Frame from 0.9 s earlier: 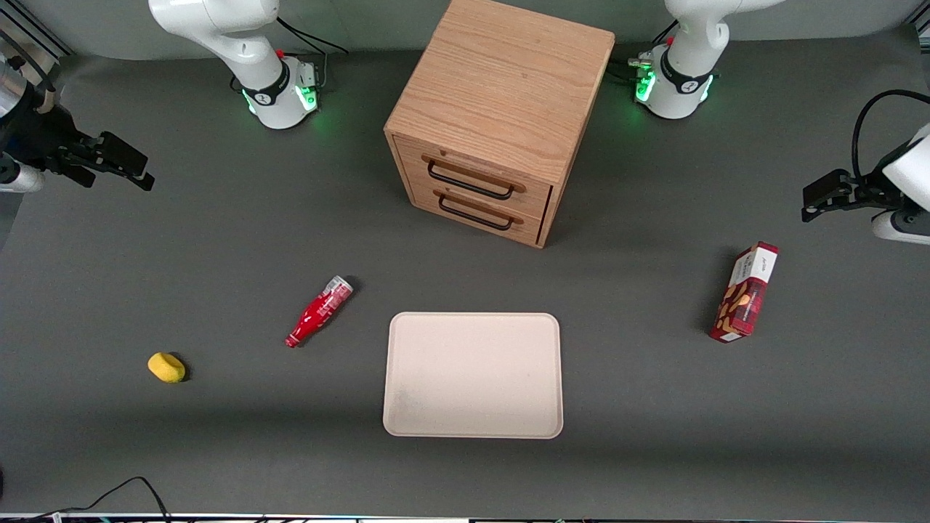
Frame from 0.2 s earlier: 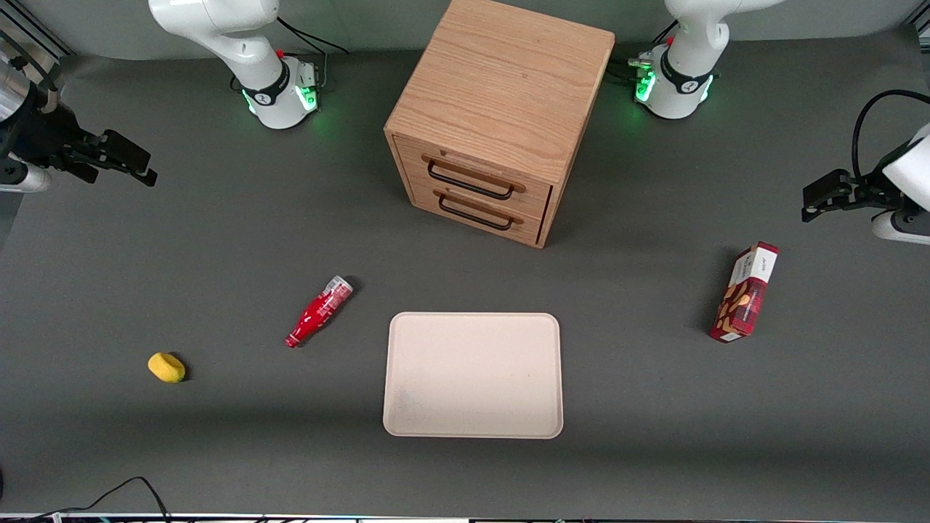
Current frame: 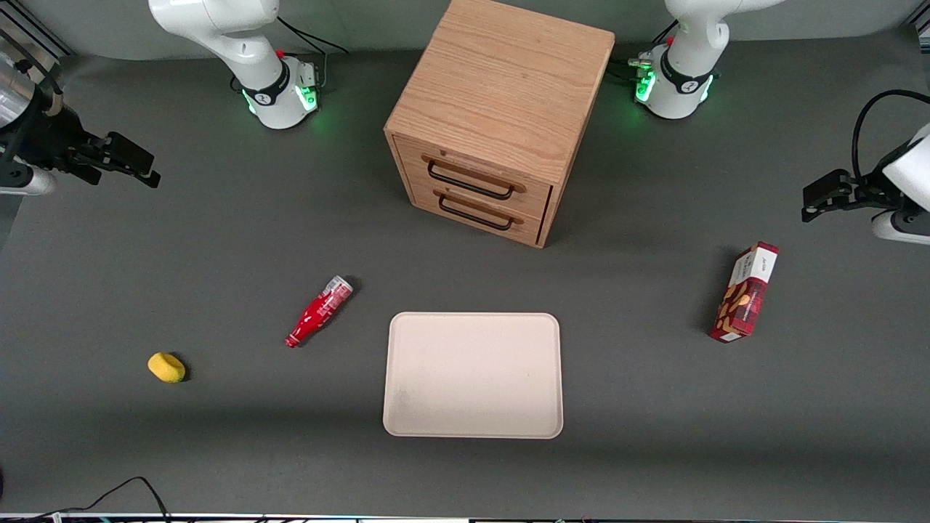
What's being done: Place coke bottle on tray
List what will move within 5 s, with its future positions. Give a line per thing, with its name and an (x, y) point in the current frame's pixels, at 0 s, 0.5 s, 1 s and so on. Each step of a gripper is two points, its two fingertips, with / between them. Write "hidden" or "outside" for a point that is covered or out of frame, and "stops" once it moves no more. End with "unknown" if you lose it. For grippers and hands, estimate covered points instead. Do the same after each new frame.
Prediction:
red coke bottle: (320, 309) (320, 309) (320, 309) (320, 309) (320, 309) (319, 309) (317, 309) (285, 300) (282, 300) (334, 333) (380, 363)
gripper: (103, 181)/(157, 183) (154, 218)/(203, 229) (252, 285)/(289, 305) (286, 300)/(317, 320) (298, 301)/(326, 322) (304, 300)/(327, 318) (310, 305)/(326, 317) (282, 299)/(302, 311) (245, 296)/(272, 303) (340, 335)/(366, 337) (373, 365)/(396, 365)

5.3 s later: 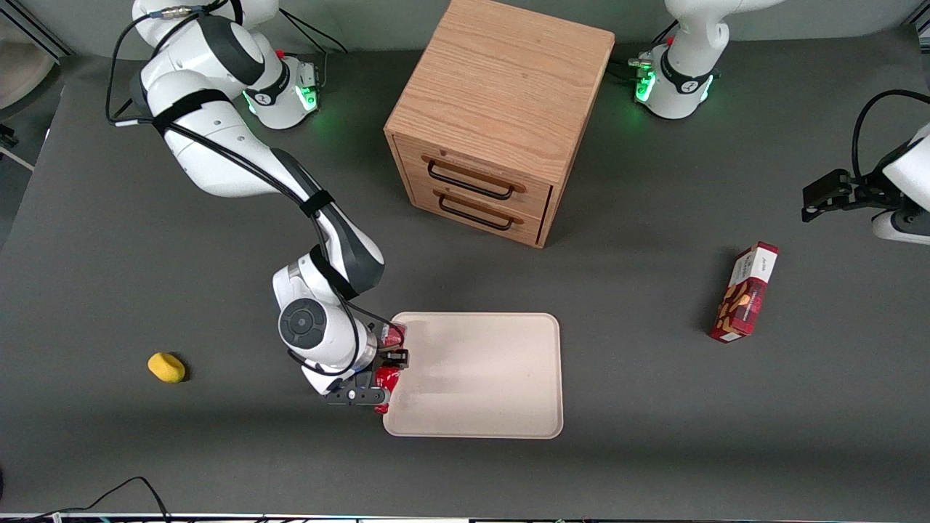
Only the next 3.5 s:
gripper: (379, 366)/(402, 366) (386, 367)/(409, 367) (377, 370)/(412, 369) (375, 371)/(414, 370) (370, 379)/(410, 378) (293, 357)/(343, 359) (164, 261)/(219, 274) (82, 182)/(134, 198)

